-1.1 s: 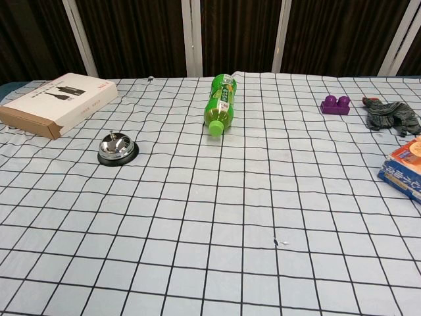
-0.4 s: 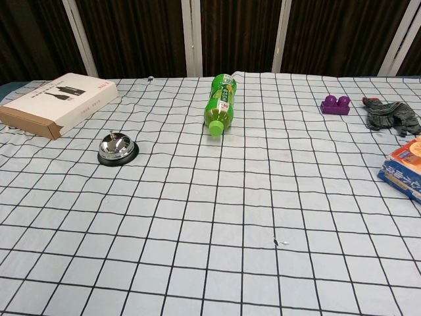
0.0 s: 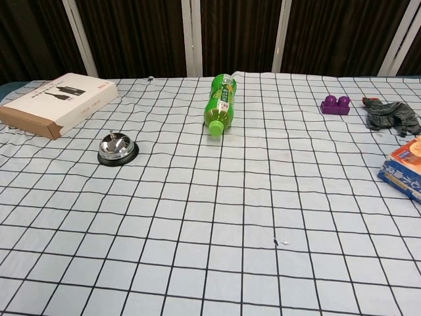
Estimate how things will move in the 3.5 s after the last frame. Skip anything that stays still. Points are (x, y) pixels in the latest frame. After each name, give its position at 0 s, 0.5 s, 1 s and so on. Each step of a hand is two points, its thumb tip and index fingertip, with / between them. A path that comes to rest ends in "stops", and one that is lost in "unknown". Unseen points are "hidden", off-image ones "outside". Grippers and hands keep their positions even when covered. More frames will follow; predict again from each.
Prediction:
five-fingered robot hand: outside outside (30, 117)/(65, 84) (89, 133)/(117, 105) (114, 141)/(139, 119) (123, 143)/(147, 125) (126, 138)/(149, 117) outside

